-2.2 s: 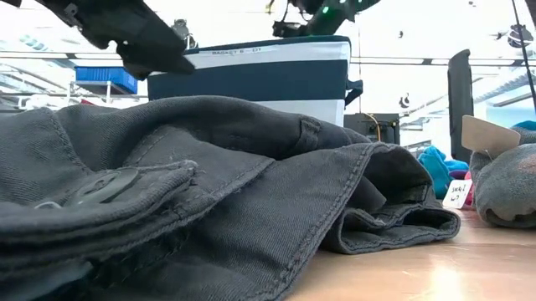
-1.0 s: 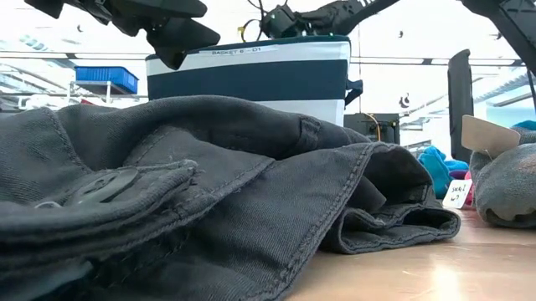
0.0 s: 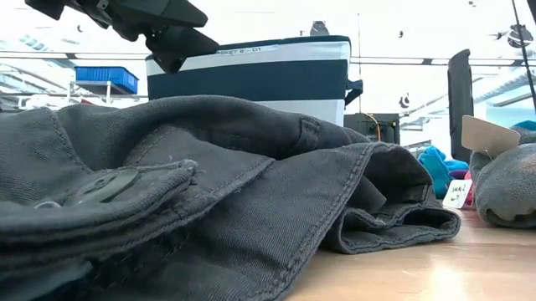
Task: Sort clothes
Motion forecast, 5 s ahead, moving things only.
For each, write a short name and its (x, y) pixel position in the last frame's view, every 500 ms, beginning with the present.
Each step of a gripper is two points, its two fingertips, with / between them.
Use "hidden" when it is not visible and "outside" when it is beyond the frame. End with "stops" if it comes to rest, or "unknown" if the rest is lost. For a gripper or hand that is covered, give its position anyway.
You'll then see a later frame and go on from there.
dark gray shorts: (197, 196) (197, 196) (197, 196) (197, 196) (197, 196) (195, 191) (179, 142) (214, 151) (235, 163) (237, 162) (240, 163)
left gripper: (219, 47)/(207, 19) (191, 23)/(169, 2) outside outside (56, 72)/(4, 38) (55, 60)/(4, 27) outside outside outside outside outside
right gripper: outside outside (390, 17)/(384, 0) (399, 67)/(389, 11) (392, 149)/(375, 108) (380, 171)/(368, 147) outside outside outside outside outside

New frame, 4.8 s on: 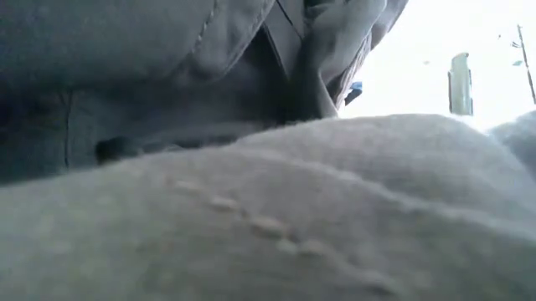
dark gray shorts: (238, 162) (243, 163) (243, 159) (243, 152) (189, 130) (151, 119) (149, 112) stops

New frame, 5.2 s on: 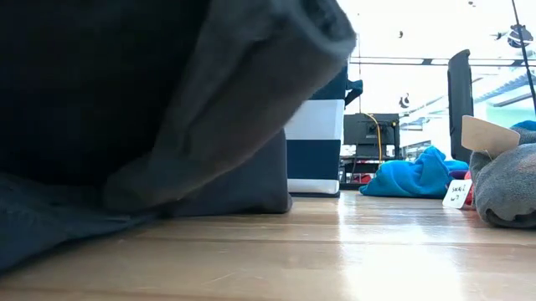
dark gray shorts: (149, 109) (172, 109) (221, 117) (216, 126) (218, 129) (221, 132) (223, 134) (223, 134) (179, 134) (136, 134) (295, 130)

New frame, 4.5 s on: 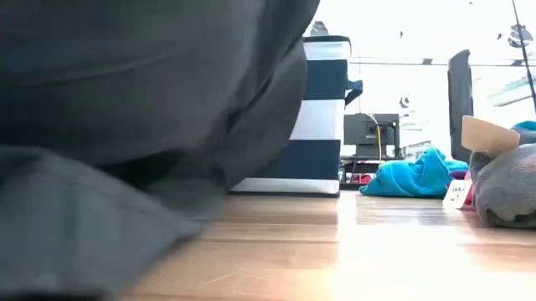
dark gray shorts: (136, 134) (295, 130) (335, 128) (338, 127) (336, 128) (336, 129) (326, 130) (282, 128) (237, 126) (219, 125) (219, 125)

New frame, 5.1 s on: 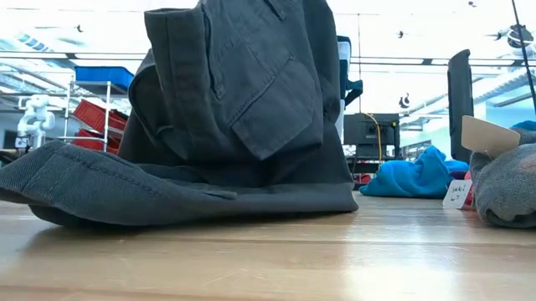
dark gray shorts: (219, 125) (219, 126) (217, 127) (212, 124) (193, 119) (200, 110) (188, 102) (162, 108) (160, 108) stops
left gripper: outside (169, 37)/(181, 23) (180, 58)/(189, 44) (174, 88)/(180, 75) (162, 61)/(169, 52) outside outside outside outside outside outside

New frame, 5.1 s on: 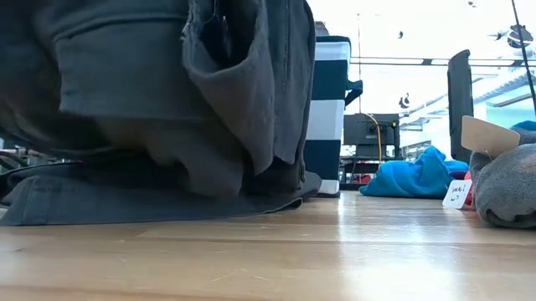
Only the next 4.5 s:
dark gray shorts: (159, 104) (162, 103) (167, 104) (180, 124) (228, 105) (226, 85) (241, 131) (229, 141) (219, 141) (231, 139)

